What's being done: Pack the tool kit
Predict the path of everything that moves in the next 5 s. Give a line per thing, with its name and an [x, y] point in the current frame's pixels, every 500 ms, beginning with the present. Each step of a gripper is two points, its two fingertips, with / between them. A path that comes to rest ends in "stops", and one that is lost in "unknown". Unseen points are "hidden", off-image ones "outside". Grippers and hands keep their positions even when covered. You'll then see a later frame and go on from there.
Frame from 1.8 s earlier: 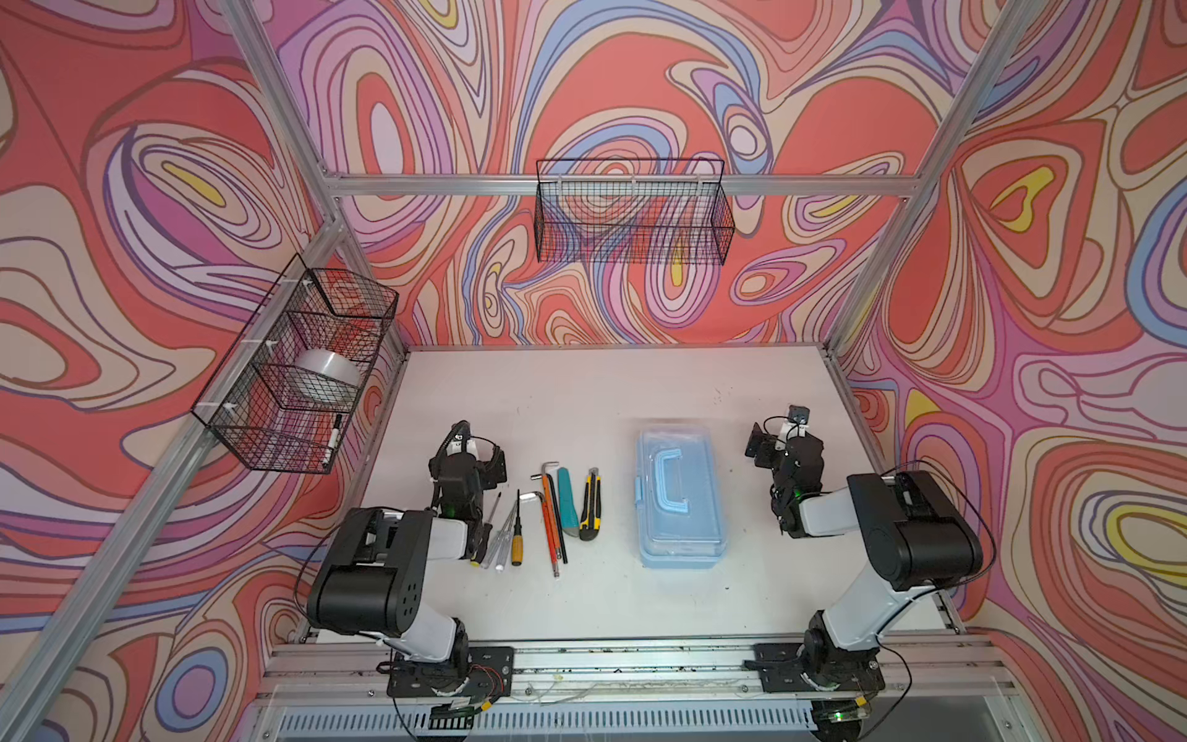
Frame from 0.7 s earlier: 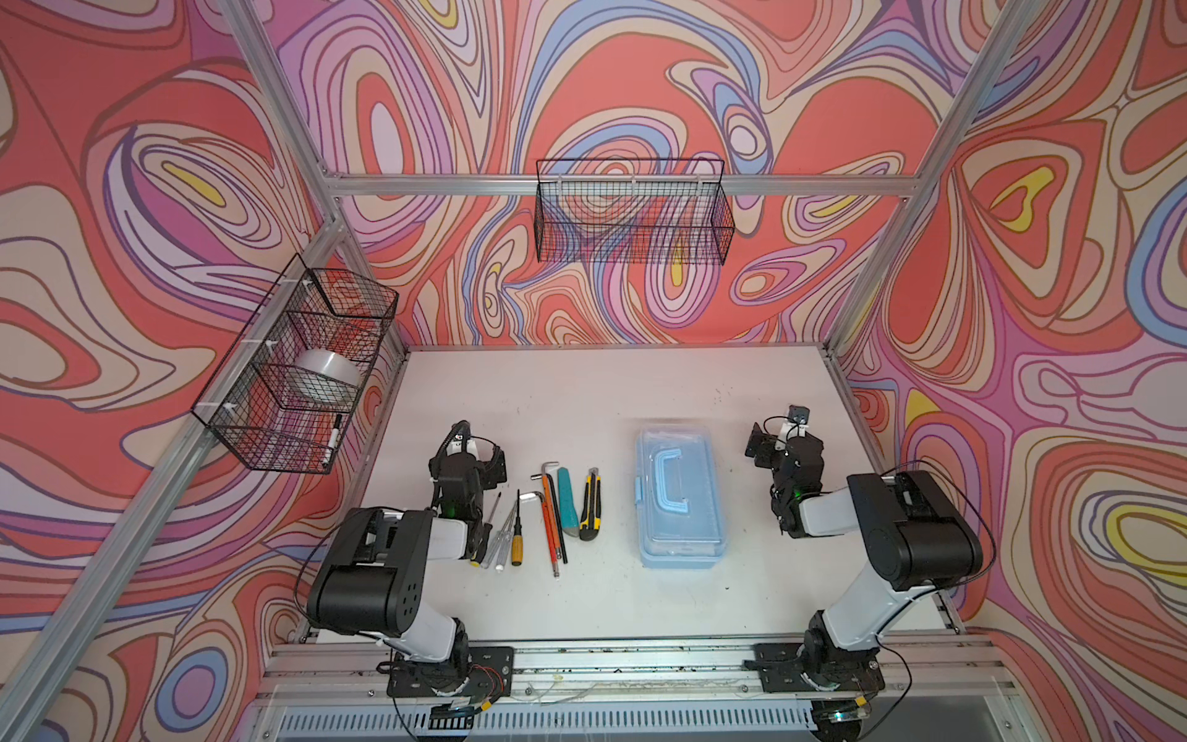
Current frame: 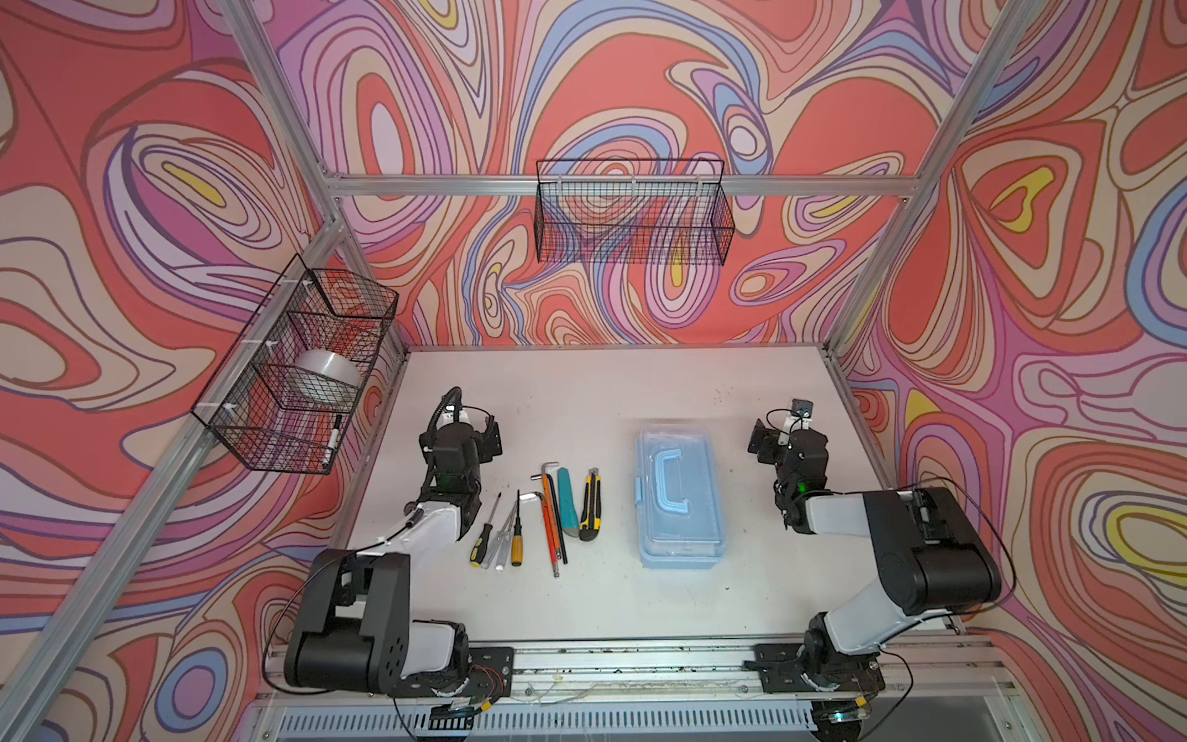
robot's left gripper: [439, 427]/[486, 420] [498, 438]/[536, 425] [578, 468]/[610, 461] [590, 493]/[619, 485] [605, 497]/[632, 488] [611, 494]/[637, 484] [615, 492]/[641, 484] [628, 484]/[647, 475] [627, 505]/[640, 493] [633, 495]/[643, 483] [635, 486]/[645, 471]
robot's right gripper: [759, 421]/[802, 427] [752, 365]/[792, 377] [681, 443]/[701, 448] [648, 485]/[668, 489] [637, 478]/[657, 487] [638, 474]/[652, 483] [653, 479]/[656, 482] [660, 478]/[661, 481] stops

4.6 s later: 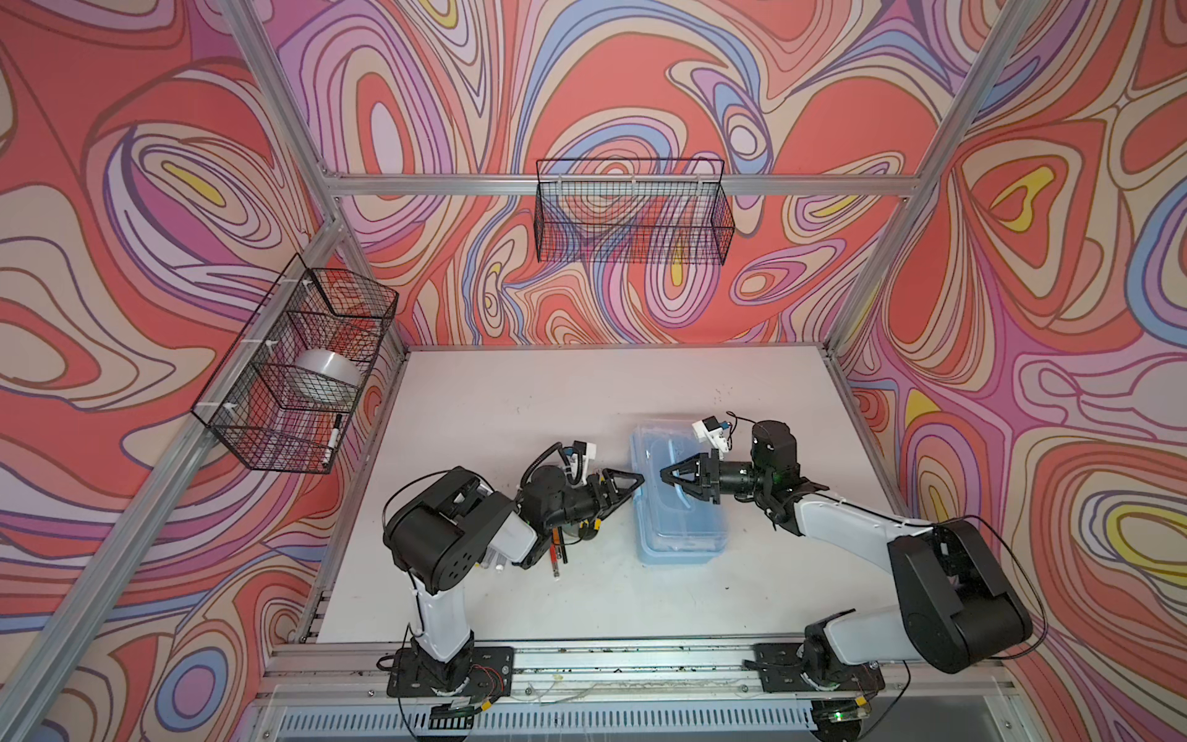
blue toolbox with clear lid: [677, 493] [674, 490] [672, 486] [670, 482] [684, 478] [686, 476] [675, 473] [670, 471] [668, 471] [672, 473] [678, 473]
robot's left gripper: [633, 494]/[644, 482] [636, 485]/[645, 470] [635, 481]/[644, 465] [629, 484]/[637, 467] [624, 475]/[631, 461] [611, 466]/[626, 455] [619, 462]/[637, 450] [637, 448]/[654, 437] [646, 442]/[662, 430] [658, 428]/[674, 417] [698, 407]/[717, 396]
robot's right gripper: [661, 475]/[661, 478] [663, 469]/[664, 471] [667, 468]/[668, 470] [666, 467]/[667, 470] [666, 463]/[668, 465] [676, 458]/[679, 461] [665, 447]/[667, 450] [664, 446]/[665, 449] [663, 436]/[670, 447] [701, 418]/[726, 428] [743, 426]/[777, 436]

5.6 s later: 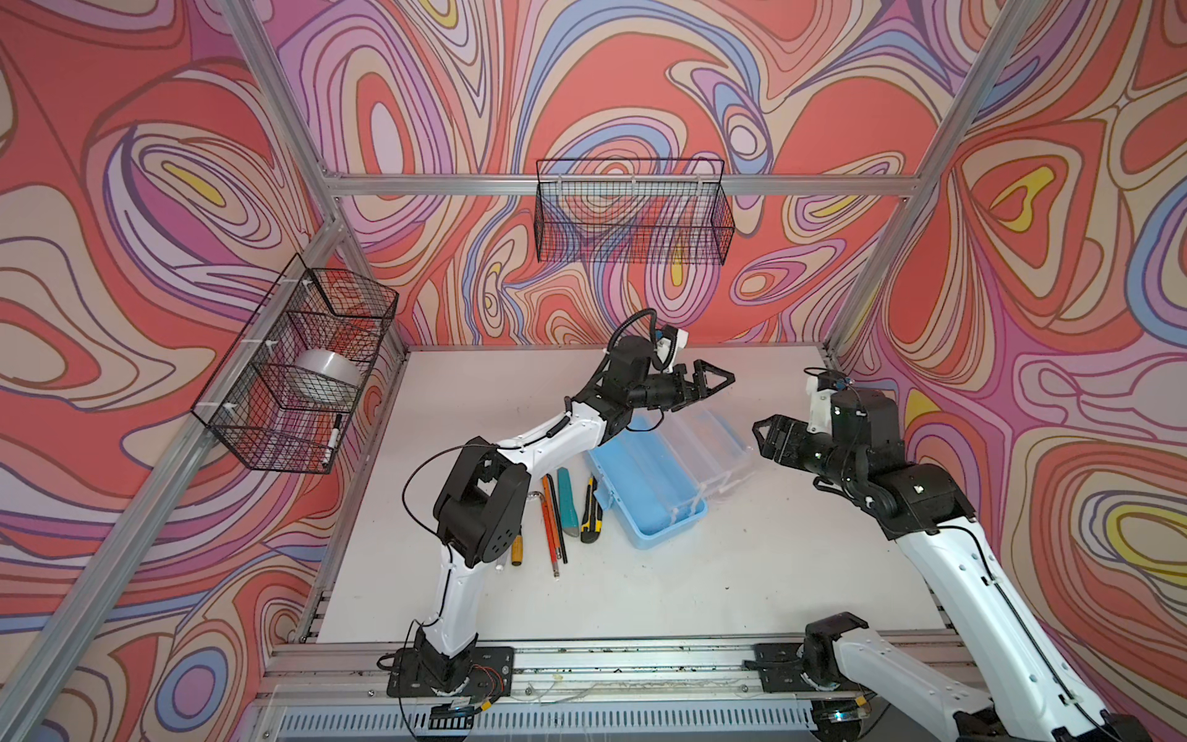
robot's left gripper: [711, 391]/[734, 380] [680, 407]/[705, 398] [595, 449]/[628, 442] [605, 458]/[635, 452] [606, 437]/[626, 433] [608, 421]/[629, 418] [566, 432]/[597, 427] [567, 487]/[601, 488] [575, 504]/[607, 505] [582, 511]/[608, 512] [589, 508]/[609, 509]
robot's right gripper: [755, 426]/[791, 436] [738, 425]/[766, 433] [697, 437]/[722, 438] [697, 433]/[721, 435] [694, 432]/[717, 434] [672, 440]/[693, 441] [631, 458]/[658, 456] [647, 451]/[675, 450] [662, 453]/[691, 453] stops

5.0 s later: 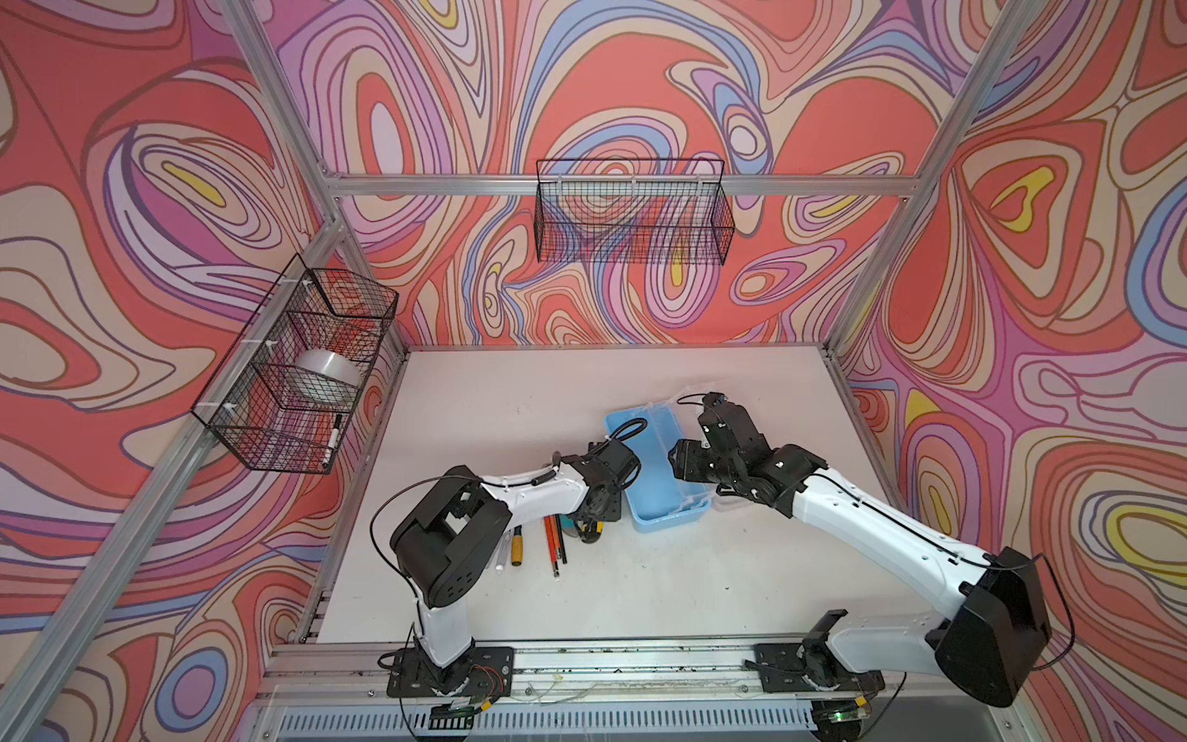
yellow and black utility knife: [592, 508] [591, 508] [587, 505] [598, 482] [667, 442] [689, 443] [694, 449] [690, 447] hidden [688, 447] [688, 447]
robot's left gripper: [589, 508]/[609, 509] [591, 508]/[607, 509] [586, 506]/[601, 507] [593, 471]/[609, 471] [667, 438]/[682, 435] [689, 437]/[703, 432] [687, 442]/[704, 435] [670, 438]/[694, 429] [573, 436]/[604, 428] [520, 508]/[547, 495] [552, 498]/[575, 492]
robot's right gripper: [670, 455]/[697, 457] [672, 456]/[699, 458] [676, 454]/[704, 457] [698, 439]/[727, 444] [718, 435]/[747, 441] [724, 442]/[754, 447] [723, 442]/[754, 447] [708, 434]/[738, 438] [624, 450]/[654, 447] [572, 498]/[601, 491] [612, 467]/[642, 462]

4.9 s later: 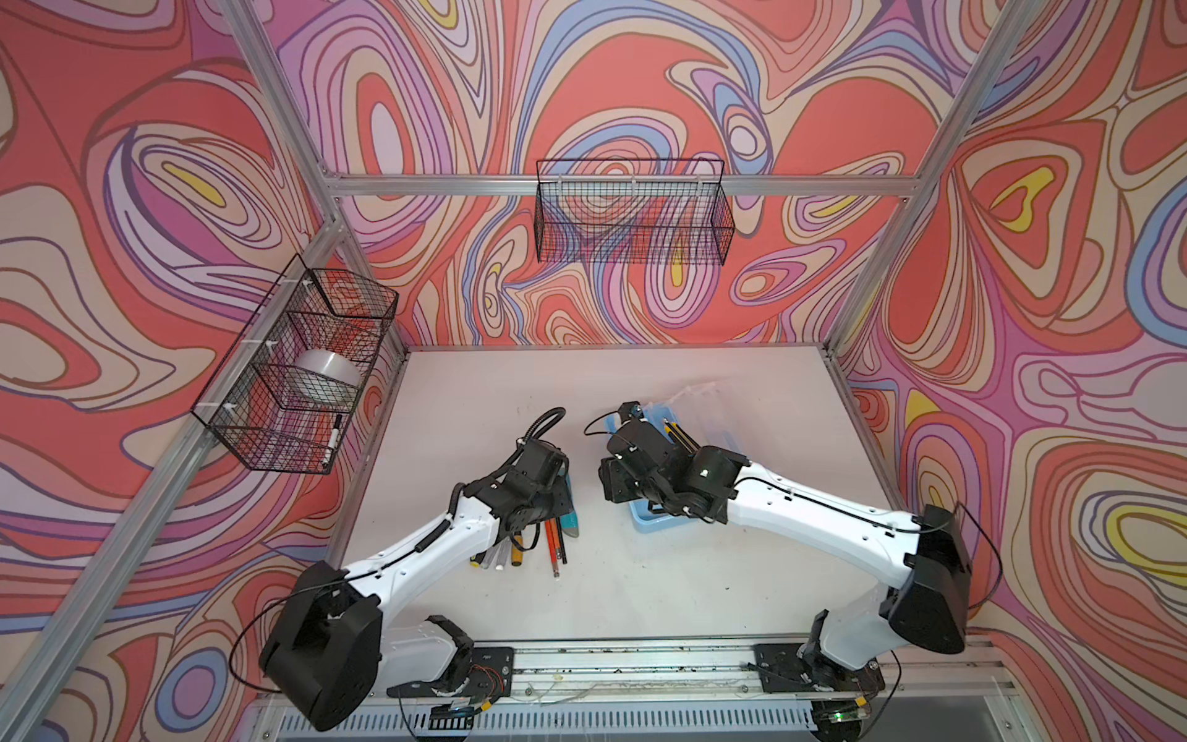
teal utility knife: [566, 503] [566, 503] [569, 502] [575, 501] [575, 501] [575, 490] [648, 457] [682, 449] hidden hidden hidden
robot's left gripper: [545, 501]/[568, 494] [559, 501]/[579, 496] [561, 506]/[579, 502] [563, 502]/[578, 499] [565, 502]/[576, 500] [564, 492]/[576, 489] [647, 444]/[658, 442] [684, 449]/[695, 447] [676, 447]/[698, 442] [648, 428]/[681, 423] [546, 468]/[590, 460]
robot's right gripper: [601, 472]/[630, 467] [643, 468]/[672, 466] [646, 466]/[673, 465] [645, 466]/[673, 465] [647, 464]/[675, 463] [653, 459]/[681, 459] [706, 424]/[737, 427] [723, 426]/[755, 429] [717, 434]/[750, 436] [698, 436]/[725, 437] [649, 448]/[672, 446]

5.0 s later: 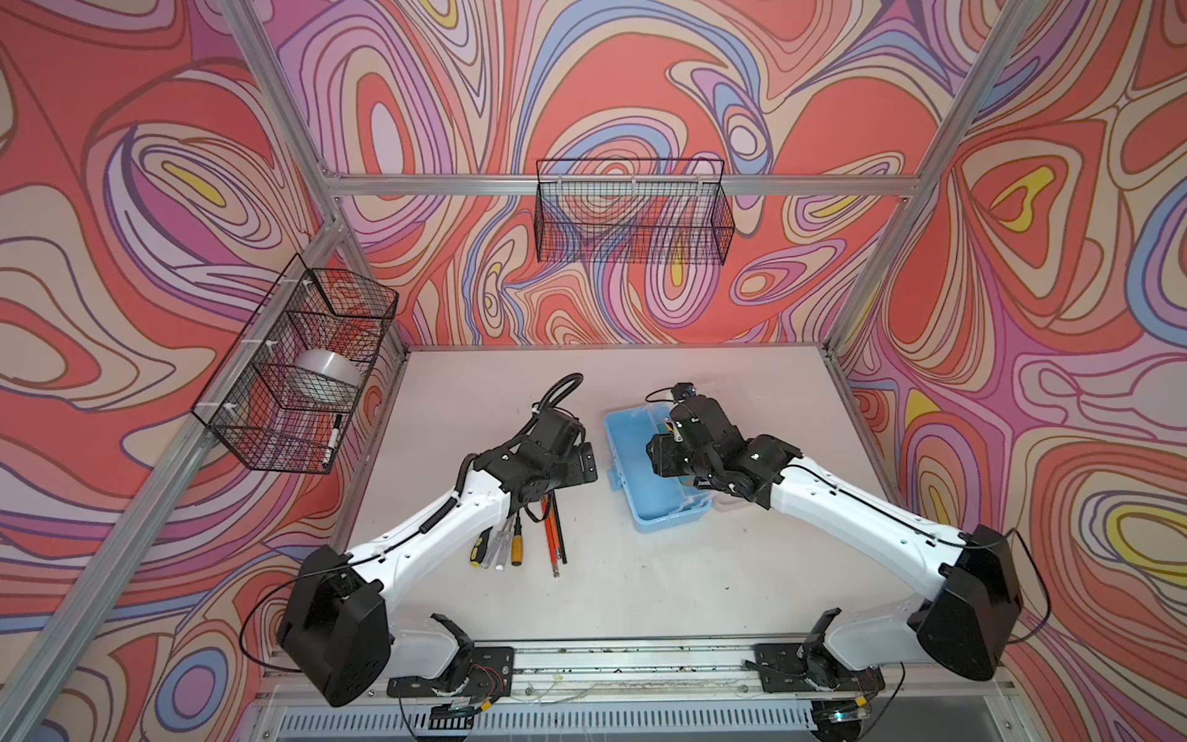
orange hex key: [551, 508] [551, 508] [551, 508] [551, 508] [551, 508] [554, 508] [558, 510] [573, 497] [635, 464] [645, 475] [642, 480]
robot's left gripper: [547, 468]/[590, 460] [504, 501]/[538, 485] [494, 518]/[521, 496] [492, 516]/[520, 494] [492, 521]/[519, 499] [492, 519]/[519, 497] [493, 529]/[519, 507] [495, 515]/[521, 494] stops
robot's right gripper: [649, 448]/[672, 446] [595, 467]/[611, 464] [550, 481]/[563, 478] [540, 487]/[551, 484] [539, 488]/[546, 486] [542, 486]/[548, 485] [544, 488]/[547, 487] [556, 479]/[559, 478] [637, 424]/[640, 424] [639, 456]/[641, 456] [633, 461]/[644, 459]

